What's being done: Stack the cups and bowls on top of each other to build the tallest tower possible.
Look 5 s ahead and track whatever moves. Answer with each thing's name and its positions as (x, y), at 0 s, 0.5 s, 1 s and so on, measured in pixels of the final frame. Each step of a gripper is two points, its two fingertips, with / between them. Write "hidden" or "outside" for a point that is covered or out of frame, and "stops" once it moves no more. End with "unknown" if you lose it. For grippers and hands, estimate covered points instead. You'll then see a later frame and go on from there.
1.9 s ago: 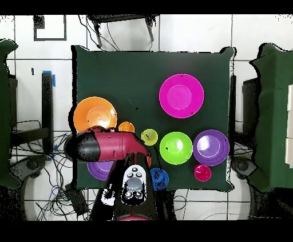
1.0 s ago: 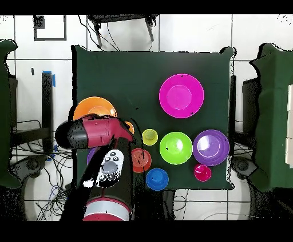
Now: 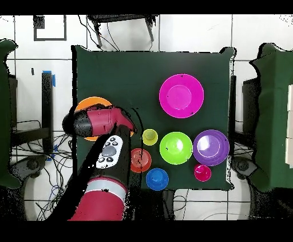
large orange bowl: (95, 119) (95, 119) (95, 119) (94, 118) (93, 116) (94, 115) (99, 115) (101, 115) stops
gripper: (107, 108)/(116, 107) (109, 109)/(117, 108) (108, 116)/(116, 116) (109, 121)/(117, 121) (105, 126)/(113, 125) (109, 122)/(117, 121) (117, 114)/(125, 113) (119, 111)/(127, 110) (118, 113)/(126, 112) (114, 114)/(122, 113) (104, 111)/(112, 111)

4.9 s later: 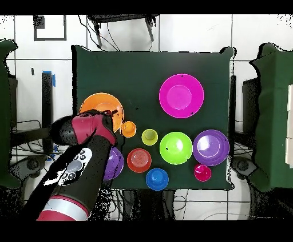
gripper: (106, 111)/(114, 111) (92, 112)/(100, 113) (85, 114)/(94, 116) (81, 114)/(90, 116) (77, 116)/(86, 117) (73, 117)/(82, 119) (74, 118)/(82, 119) (79, 115)/(86, 116) (85, 112)/(85, 112) (85, 111)/(85, 111) (81, 108)/(89, 109)

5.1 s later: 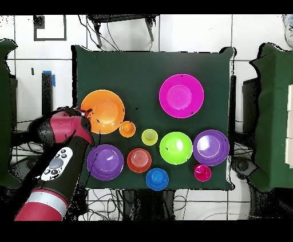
large orange bowl: (103, 112) (103, 112) (104, 112) (106, 111) (107, 110) (101, 107) (80, 102) (69, 107) (67, 126) (63, 134) (60, 128)
gripper: (81, 108)/(89, 109) (81, 107)/(89, 109) (83, 108)/(86, 108) (84, 106)/(84, 106) (86, 102)/(86, 102) (85, 98)/(85, 98) (70, 92)/(70, 92) (66, 100)/(66, 100) (71, 120)/(71, 120) (68, 141)/(68, 141) (59, 140)/(59, 140)

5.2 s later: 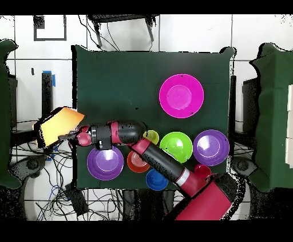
large orange bowl: (60, 126) (63, 121) (68, 118) (72, 113) (71, 105) (73, 97) (81, 86) (89, 76) (96, 67) (109, 64) (116, 60)
gripper: (60, 136)/(60, 136) (62, 132)/(62, 132) (66, 130)/(66, 130) (70, 124)/(70, 124) (66, 117)/(66, 117) (67, 108)/(67, 108) (75, 98)/(75, 98) (82, 87)/(82, 87) (88, 83)/(88, 83) (101, 82)/(101, 82) (111, 80)/(111, 80)

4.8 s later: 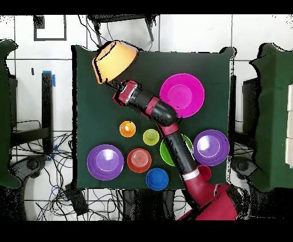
large orange bowl: (115, 61) (119, 56) (117, 56) (122, 68) (107, 88) (93, 89) (100, 86) stops
small yellow cup: (151, 137) (151, 137) (151, 137) (151, 137) (151, 137) (151, 137) (145, 143) (145, 145) (148, 145) (152, 145) hidden
gripper: (109, 81)/(109, 81) (113, 80)/(113, 80) (114, 78)/(114, 78) (116, 75)/(116, 75) (116, 75)/(116, 75) (111, 76)/(115, 71) (87, 94)/(92, 87) (84, 101)/(89, 94) (94, 95)/(99, 89) (93, 92)/(99, 86) (81, 100)/(88, 95)

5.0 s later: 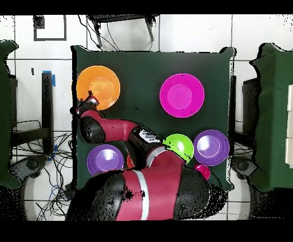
large orange bowl: (98, 88) (86, 98) (87, 101) (91, 101) (93, 100) (93, 100) (93, 100) (92, 99) (88, 101) (85, 103) (91, 103)
gripper: (81, 100)/(88, 94) (91, 109)/(97, 104) (102, 97)/(108, 92) (101, 85)/(107, 80) (93, 82)/(99, 77) (88, 82)/(93, 77) (98, 79)/(104, 74) (106, 86)/(112, 82) (102, 98)/(110, 96) (99, 103)/(107, 101) (106, 103)/(114, 100)

